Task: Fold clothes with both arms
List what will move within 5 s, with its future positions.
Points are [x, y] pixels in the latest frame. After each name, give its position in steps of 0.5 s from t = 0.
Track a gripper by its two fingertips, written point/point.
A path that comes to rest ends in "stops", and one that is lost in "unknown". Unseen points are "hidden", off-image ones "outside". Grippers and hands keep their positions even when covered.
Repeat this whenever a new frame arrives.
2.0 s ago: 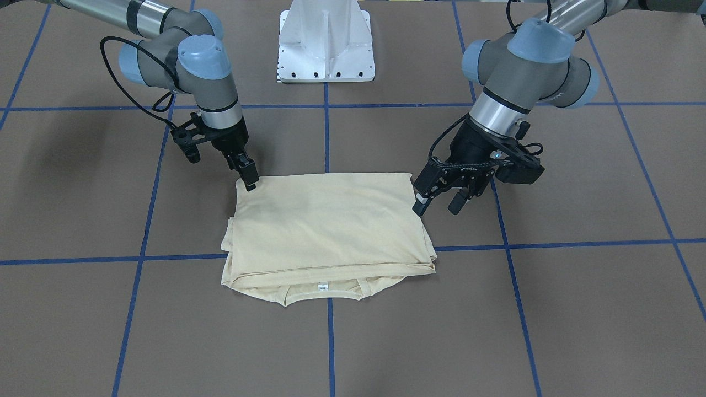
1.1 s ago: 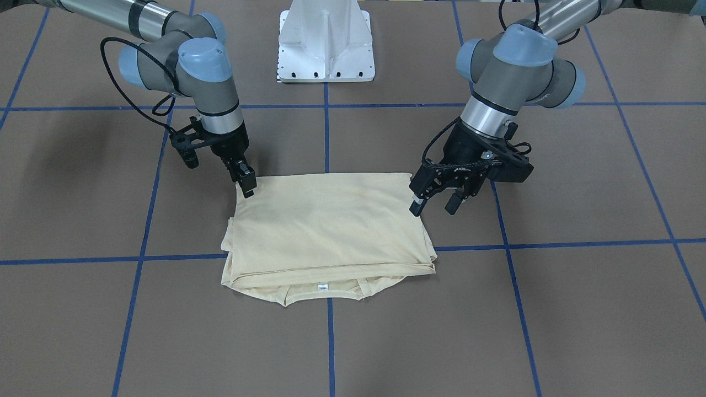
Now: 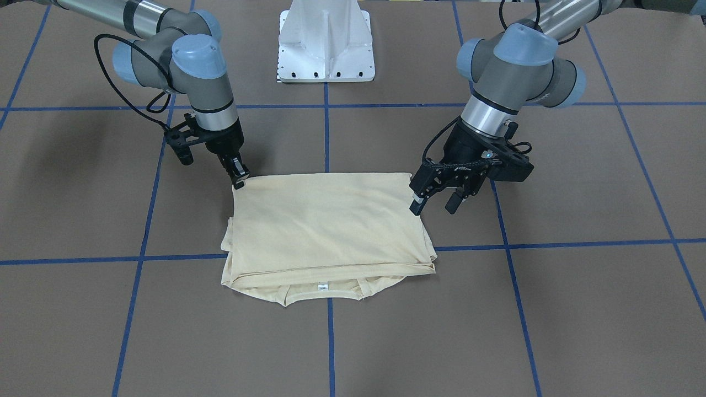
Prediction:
cream T-shirt: [327, 236] [296, 196] [286, 172] [279, 151] [277, 142] [277, 142] [277, 142] [277, 142] [277, 142] [277, 142] [282, 145]
robot's left gripper: [447, 213]/[414, 214] [436, 200]/[403, 197] [418, 171]/[386, 165] [401, 142]/[368, 144] [389, 130]/[361, 133] [385, 136]/[360, 139] [380, 142]/[359, 145] [375, 146]/[355, 149] [374, 146]/[356, 149] [373, 146]/[356, 148] [364, 146]/[364, 146]
robot's right gripper: [239, 186]/[238, 185] [231, 125]/[231, 125] [247, 50]/[241, 47] [243, 57]/[220, 42] [248, 117]/[222, 100] [245, 154]/[218, 136] [241, 162]/[214, 144] [239, 164]/[213, 146] stops

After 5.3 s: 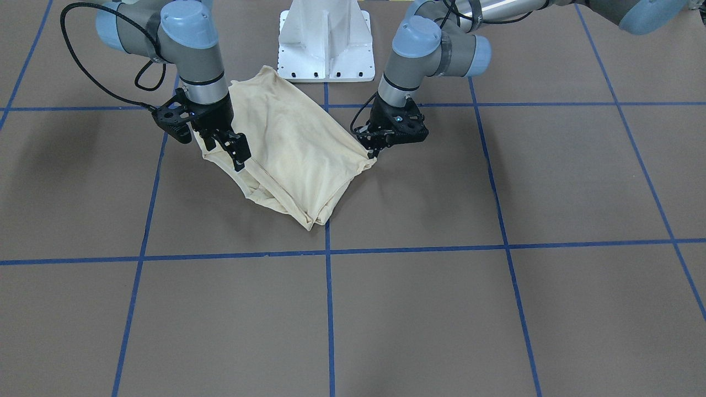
cream T-shirt: [287, 148] [318, 187] [327, 197] [332, 203] stops
robot's left gripper: [372, 161]/[371, 161] [384, 240]/[384, 240] [403, 277]/[389, 278] [434, 248]/[402, 247] [438, 242]/[406, 241] [438, 241]/[405, 240] [437, 240]/[404, 239] [435, 236]/[402, 234] [433, 229]/[399, 227] stops
robot's right gripper: [240, 169]/[213, 150] [241, 170]/[215, 151] [268, 154]/[244, 135] [293, 130]/[276, 112] [299, 132]/[285, 112] [299, 137]/[287, 118] [298, 138]/[287, 120] [298, 137]/[290, 125] [298, 138]/[291, 126] [296, 134]/[294, 130] [295, 133]/[294, 131]

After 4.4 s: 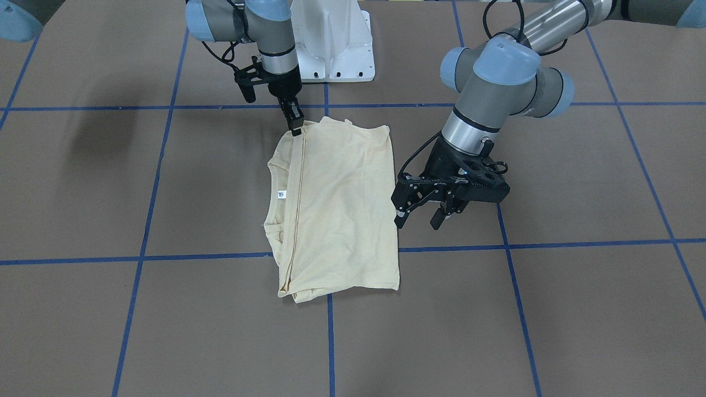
cream T-shirt: [335, 207] [334, 205] [332, 202] [331, 199] [328, 195] stops
robot's left gripper: [432, 228]/[398, 226] [432, 227]/[398, 226] [428, 222]/[396, 221] [415, 176]/[386, 174] [387, 126]/[358, 124] [381, 111]/[356, 113] [382, 115]/[359, 120] [379, 118]/[359, 122] [379, 117]/[360, 124] [375, 115]/[358, 121] [369, 112]/[356, 117]
robot's right gripper: [297, 135]/[293, 129] [295, 133]/[295, 131] [293, 129]/[292, 127] [280, 121]/[279, 120] [275, 116]/[274, 114] stops

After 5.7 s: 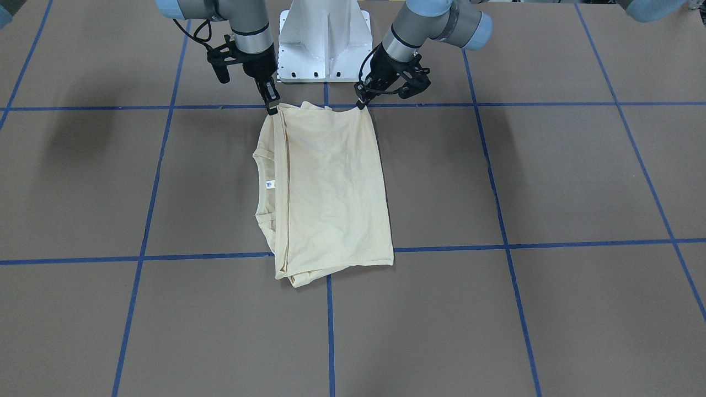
robot's left gripper: [359, 107]/[359, 108] [357, 76]/[356, 76] [362, 75]/[361, 75] [382, 157]/[381, 157] [392, 207]/[391, 208] [398, 229]/[393, 231] [426, 229]/[402, 233] [506, 213]/[474, 204] [639, 183]/[597, 167] outside/[683, 143] outside
robot's right gripper: [273, 113]/[272, 112] [268, 93]/[267, 92] [262, 97]/[261, 95] [271, 160]/[270, 158] [278, 213]/[277, 211] [284, 248]/[273, 235] [268, 272]/[241, 240] [163, 280]/[126, 259] [18, 268]/outside outside outside

